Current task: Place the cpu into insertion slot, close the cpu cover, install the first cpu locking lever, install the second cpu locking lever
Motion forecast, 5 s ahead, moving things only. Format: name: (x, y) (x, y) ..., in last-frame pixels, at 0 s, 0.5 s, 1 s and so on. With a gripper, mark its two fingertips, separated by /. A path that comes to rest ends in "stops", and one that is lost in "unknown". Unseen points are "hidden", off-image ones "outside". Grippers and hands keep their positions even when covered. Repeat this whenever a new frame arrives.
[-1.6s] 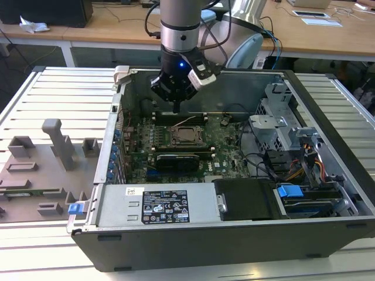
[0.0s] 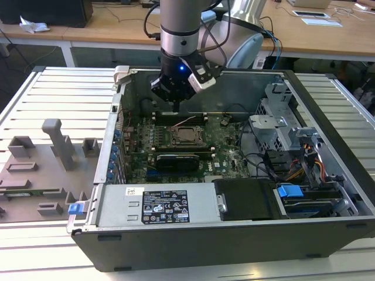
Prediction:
gripper: (176, 111)/(176, 112) (176, 110)/(176, 110) (176, 111)/(176, 111) (176, 112)/(176, 112) (176, 113)/(176, 113) (176, 115)/(176, 115) (176, 117)/(176, 117) (176, 118)/(176, 118) (176, 119)/(176, 119) (177, 122)/(176, 122) (179, 123)/(179, 123)

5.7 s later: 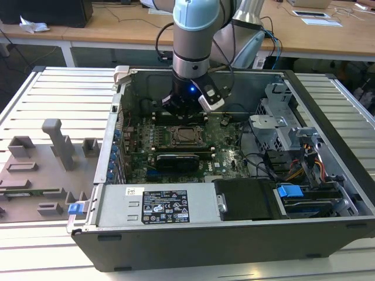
gripper: (184, 124)/(184, 124) (188, 125)/(188, 125) (190, 126)/(190, 126) (191, 127)/(191, 127) (191, 127)/(191, 127) (191, 124)/(191, 124) (191, 125)/(191, 125) (190, 125)/(189, 125) stops

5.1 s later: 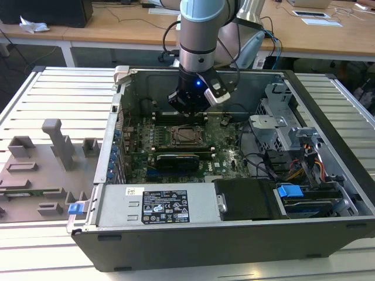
gripper: (189, 122)/(189, 122) (191, 124)/(191, 124) (192, 125)/(191, 125) (192, 126)/(192, 126) (192, 124)/(192, 124) (193, 127)/(192, 127) (193, 133)/(193, 133) (194, 133)/(194, 133) (194, 129)/(194, 129) (195, 126)/(195, 126) (195, 124)/(195, 124)

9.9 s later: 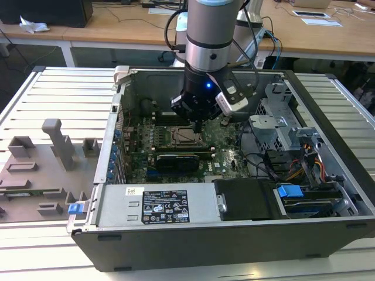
second metal CPU locking lever: (187, 138) (187, 138) (187, 138) (187, 138) (187, 139) (187, 140) (186, 143) stops
gripper: (197, 132)/(197, 132) (197, 134)/(197, 134) (197, 137)/(197, 137) (194, 138)/(194, 138) (188, 138)/(188, 138) (185, 138)/(185, 138) (182, 142)/(182, 142) (177, 144)/(177, 144) (172, 145)/(172, 145) stops

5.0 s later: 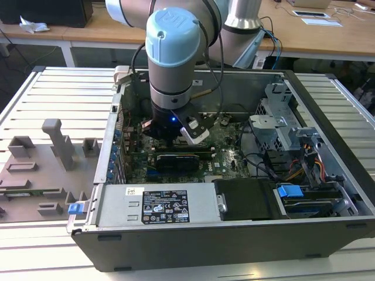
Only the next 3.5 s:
gripper: (170, 144)/(170, 144) (169, 144)/(169, 144) (170, 141)/(169, 141) (176, 140)/(176, 140) (183, 139)/(183, 139) (187, 142)/(186, 142) (188, 143)/(188, 143) (189, 132)/(189, 132)

